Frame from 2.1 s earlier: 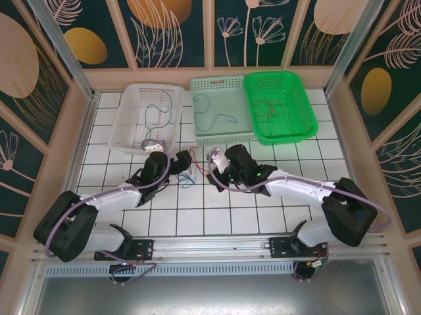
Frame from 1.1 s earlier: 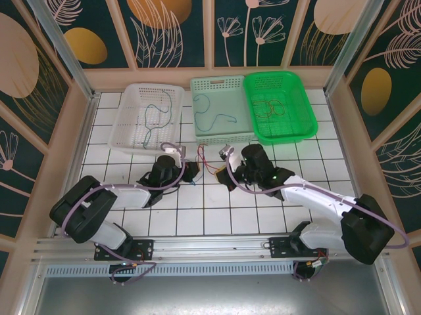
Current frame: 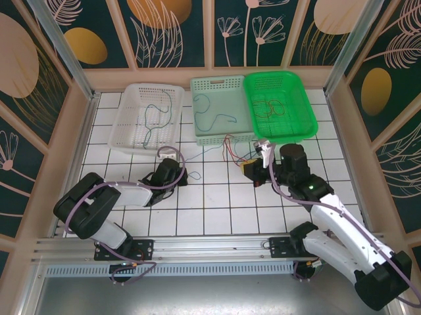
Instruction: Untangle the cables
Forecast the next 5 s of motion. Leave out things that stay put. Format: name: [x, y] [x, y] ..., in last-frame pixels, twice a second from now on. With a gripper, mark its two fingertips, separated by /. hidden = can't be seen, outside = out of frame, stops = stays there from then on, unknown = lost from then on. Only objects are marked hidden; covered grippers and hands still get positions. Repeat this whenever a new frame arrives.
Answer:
red cable: [232, 150] [244, 135] [254, 126] [248, 147] [250, 162] [258, 169] [265, 170] [267, 169] [268, 169] [265, 171] [265, 171]
long light blue cable: [208, 157] [204, 154] [209, 151] [209, 164] [204, 160] [199, 152] [180, 140] [130, 118] [157, 130] [167, 121] [172, 122]
folded dark blue cable: [243, 154] [229, 148] [239, 134] [228, 180] [231, 185] [236, 183] [241, 183] [242, 188] stops
robot's left gripper: [184, 171]/[184, 171] [181, 174]/[181, 174] [177, 173]/[178, 173] [174, 165]/[174, 165] [167, 152]/[167, 152] [159, 126]/[159, 126] [146, 117]/[146, 117] [110, 107]/[111, 107] [138, 108]/[138, 108] [159, 107]/[159, 107] [166, 104]/[166, 105]
robot's right gripper: [241, 165]/[242, 165] [253, 155]/[253, 155] [263, 150]/[263, 150] [254, 165]/[254, 165] [250, 179]/[251, 179] [259, 186]/[259, 186] [263, 187]/[263, 187] [263, 188]/[263, 188] [255, 173]/[273, 178] [257, 163]/[277, 166] [231, 144]/[252, 137]

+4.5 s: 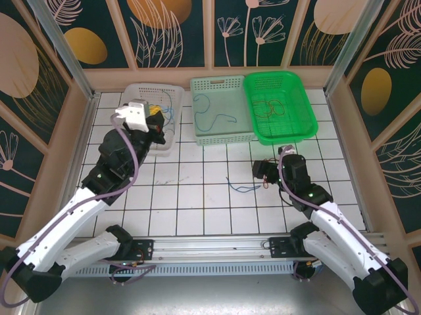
long light blue cable: [167, 121] [172, 122] [177, 123] [177, 125] [177, 125] [180, 128] [191, 135] [208, 122] [213, 123] [218, 124] [219, 126]
robot's left gripper: [158, 107]/[159, 107] [166, 105]/[166, 105] [170, 101]/[170, 101] [170, 100]/[170, 100] [167, 99]/[167, 99] [168, 97]/[169, 97] [161, 96]/[162, 97] [158, 109]/[169, 111] [157, 117]/[172, 119] [155, 121]/[176, 124] [167, 110]/[188, 115]
robot's right gripper: [257, 163]/[277, 166] [232, 145]/[253, 138] [198, 138]/[215, 121] [179, 139]/[191, 119] [182, 145]/[191, 124] [182, 142]/[192, 122] [185, 129]/[185, 128] [211, 100]/[211, 100] [222, 90]/[222, 90] [221, 88]/[222, 88] [217, 95]/[217, 94]

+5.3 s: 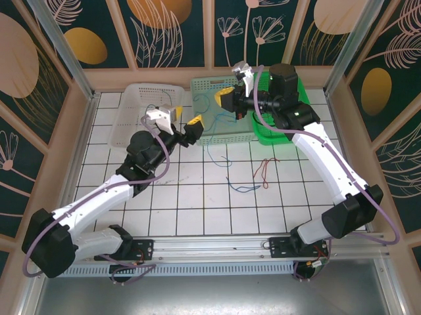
long light blue cable: [216, 129] [217, 135] [218, 137] [223, 132] [225, 126] stops
robot's left gripper: [182, 108]/[200, 116] [192, 98]/[208, 107] [206, 101]/[211, 106] [211, 111]/[213, 113] [211, 118]/[215, 121] [206, 116]/[216, 126] [209, 115]/[216, 126] [214, 119]/[219, 131] [219, 117]/[223, 129] [224, 119]/[226, 125] [223, 122]/[224, 123]
robot's right gripper: [216, 97]/[216, 97] [212, 104]/[213, 103] [212, 107]/[212, 107] [220, 102]/[220, 102] [227, 95]/[227, 95] [226, 96]/[227, 96] [226, 96]/[227, 96] stops

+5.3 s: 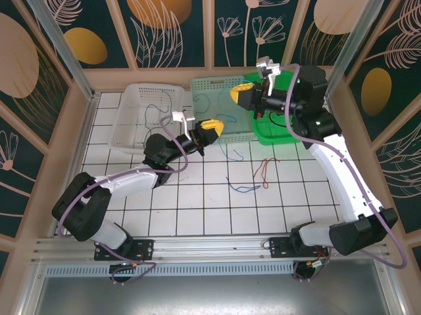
long light blue cable: [226, 123] [238, 121] [237, 117] [244, 120] [240, 129] [234, 139] [229, 144] [228, 135] [226, 125] [228, 108] [229, 104]
robot's left gripper: [222, 124]/[222, 124] [216, 130]/[216, 130] [201, 135]/[201, 136] [192, 134]/[195, 135] [180, 128]/[197, 136] [200, 106]/[216, 117] [218, 104]/[230, 118] [225, 101]/[225, 101] [215, 74]/[223, 79] [188, 75]/[211, 84] [179, 89]/[203, 95]
robot's right gripper: [231, 92]/[231, 92] [257, 85]/[257, 85] [281, 81]/[281, 81] [276, 84]/[277, 85] [253, 88]/[253, 88] [238, 103]/[238, 103] [229, 112]/[229, 112] [228, 121]/[228, 121] [228, 101]/[228, 101] [228, 68]/[228, 68] [224, 92]/[226, 93]

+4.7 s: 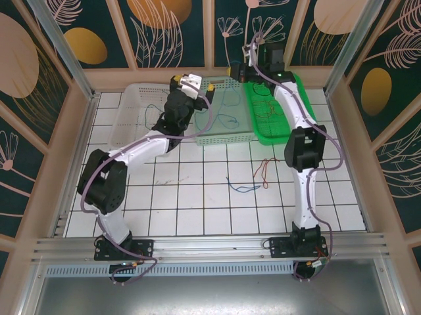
red cable: [264, 171] [264, 171] [264, 171] [264, 171] [264, 171] [264, 177] hidden [262, 161] [257, 136] [249, 130] [240, 130]
robot's left gripper: [183, 77]/[208, 84] [182, 92]/[206, 99] [189, 111]/[212, 119] [188, 126]/[209, 135] [193, 132]/[213, 141] [193, 132]/[213, 141] [193, 133]/[213, 142] [193, 132]/[213, 141] [200, 129]/[218, 135] [220, 132]/[226, 136] [225, 132]/[230, 135]
robot's right gripper: [227, 72]/[227, 72] [220, 92]/[230, 96] [220, 86]/[232, 90] [244, 139]/[258, 140] [255, 166]/[265, 168] [255, 182]/[266, 184] [258, 182]/[269, 184] [261, 179]/[261, 179] [253, 154]/[253, 154] [236, 153]/[236, 153] [233, 154]/[233, 154]

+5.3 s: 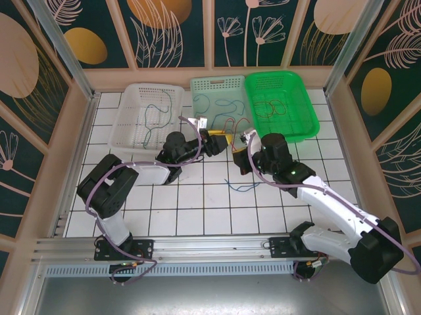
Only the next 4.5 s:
red cable: [236, 130] [236, 132] [237, 136] [240, 129] [240, 109] [225, 103] [212, 109] [228, 99] [231, 93] [218, 95]
robot's left gripper: [224, 132]/[230, 136] [226, 133]/[227, 134] [208, 127]/[209, 127] [195, 130]/[200, 134] [179, 116]/[201, 128] [205, 121]/[220, 131] [209, 116]/[220, 123] [217, 115]/[217, 115] [210, 115]/[215, 120] [211, 106]/[217, 111]
robot's right gripper: [233, 154]/[233, 153] [234, 155]/[235, 154] [247, 156]/[247, 156] [246, 158]/[247, 158] [254, 129]/[254, 129] [229, 134]/[229, 134] [225, 139]/[225, 139] [226, 135]/[226, 135] [234, 113]/[234, 113] [226, 127]/[226, 127]

